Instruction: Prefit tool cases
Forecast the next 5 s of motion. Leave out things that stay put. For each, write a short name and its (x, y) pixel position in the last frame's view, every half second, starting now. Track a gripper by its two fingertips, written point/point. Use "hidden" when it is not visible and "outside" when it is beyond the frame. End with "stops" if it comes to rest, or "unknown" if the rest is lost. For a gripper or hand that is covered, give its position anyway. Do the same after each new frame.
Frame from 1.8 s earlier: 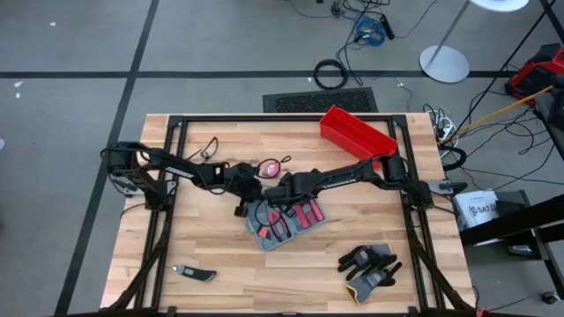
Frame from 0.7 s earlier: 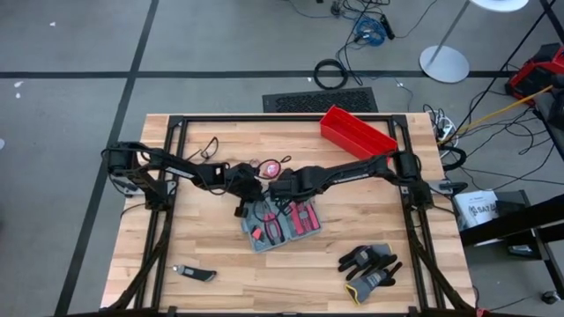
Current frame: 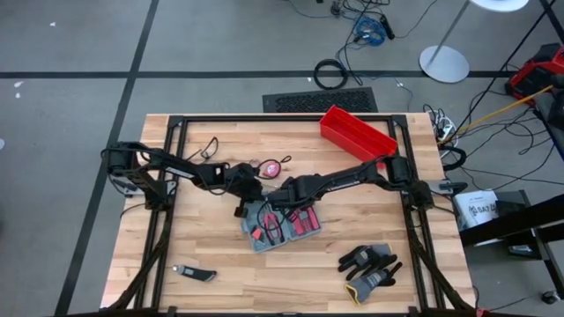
robot's right gripper: (304, 200)/(304, 200) (298, 207)/(298, 207) (294, 206)/(294, 206) (295, 212)/(295, 212) (296, 218)/(296, 218) (299, 221)/(299, 221) (297, 211)/(297, 211) (294, 218)/(294, 218) (294, 206)/(294, 206) (297, 209)/(297, 209) (294, 191)/(294, 191)

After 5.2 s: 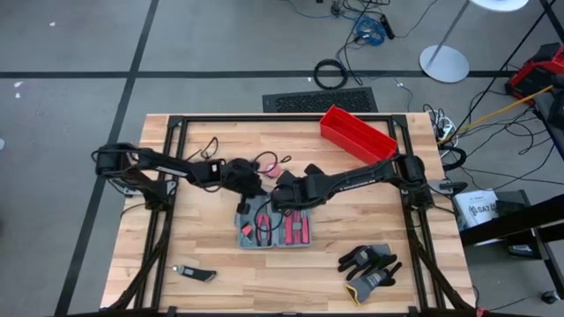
robot's left gripper: (267, 195)/(267, 195) (263, 180)/(263, 180) (255, 155)/(255, 155) (244, 133)/(244, 133) (236, 143)/(236, 143) (238, 145)/(238, 145) (248, 164)/(248, 164) (253, 171)/(253, 171) (255, 170)/(255, 170) (256, 161)/(256, 161) (236, 141)/(236, 141)
robot's right gripper: (294, 186)/(294, 186) (325, 180)/(325, 180) (321, 183)/(321, 183) (298, 154)/(298, 154) (281, 139)/(282, 138) (272, 155)/(276, 149) (272, 156)/(276, 148) (278, 161)/(281, 153) (276, 169)/(279, 161) (275, 169)/(279, 160) (264, 210)/(265, 200)

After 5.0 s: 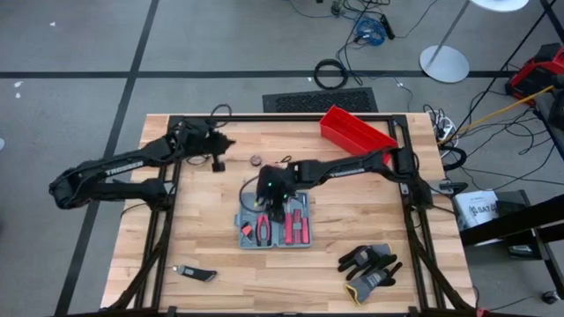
robot's left gripper: (236, 141)/(236, 141) (243, 171)/(243, 171) (250, 186)/(250, 186) (252, 184)/(252, 184) (252, 184)/(252, 184) (252, 180)/(252, 180) (252, 180)/(252, 180) (253, 180)/(253, 180) (253, 180)/(253, 180) (252, 179)/(252, 179) (250, 172)/(250, 172)
robot's right gripper: (264, 210)/(265, 200) (252, 225)/(254, 216) (249, 226)/(251, 217) (248, 230)/(249, 220) (250, 227)/(250, 224) (247, 222)/(247, 222) (249, 219)/(250, 215) (246, 222)/(248, 214) (245, 222)/(247, 216) (244, 219)/(244, 219) (243, 215)/(243, 215)

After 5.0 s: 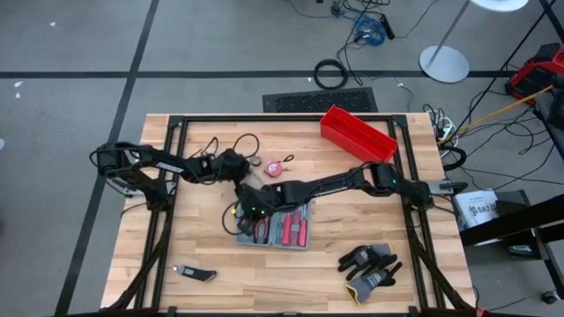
robot's left gripper: (250, 172)/(250, 172) (243, 159)/(243, 159) (240, 159)/(240, 159) (236, 170)/(236, 170) (233, 176)/(233, 176) (233, 177)/(233, 177) (233, 177)/(233, 177) (233, 178)/(233, 178) (233, 177)/(233, 177) (233, 178)/(233, 178) (231, 183)/(231, 183)

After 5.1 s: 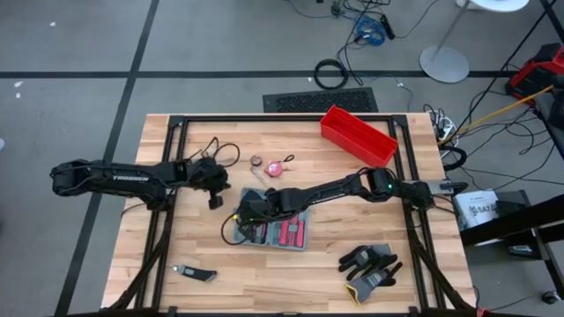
robot's left gripper: (230, 186)/(230, 186) (230, 201)/(230, 201) (236, 208)/(236, 208) (238, 208)/(238, 208) (238, 206)/(238, 206) stops

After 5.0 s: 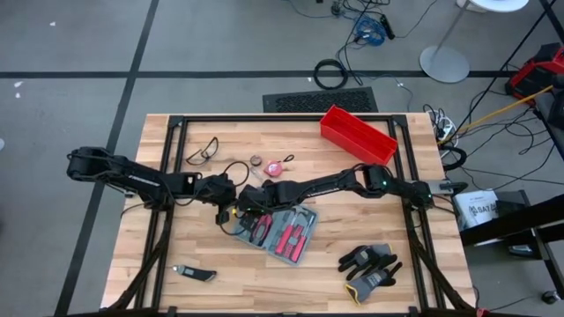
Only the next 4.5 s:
grey tool case with pink tools: (276, 227) (276, 227) (278, 229) (280, 231) (280, 232) (278, 232) (277, 234) (275, 237) stops
robot's left gripper: (241, 203)/(241, 203) (241, 202)/(241, 202) (241, 202)/(241, 202) (241, 202)/(241, 202) (240, 213)/(240, 213) (244, 210)/(244, 210) (245, 207)/(245, 207) (245, 206)/(245, 206) (246, 208)/(246, 208) (252, 213)/(252, 213)
robot's right gripper: (249, 207)/(249, 207) (251, 206)/(251, 206) (252, 206)/(252, 206) (255, 213)/(255, 213) (259, 212)/(259, 212) (255, 218)/(255, 218) (249, 224)/(249, 224) stops

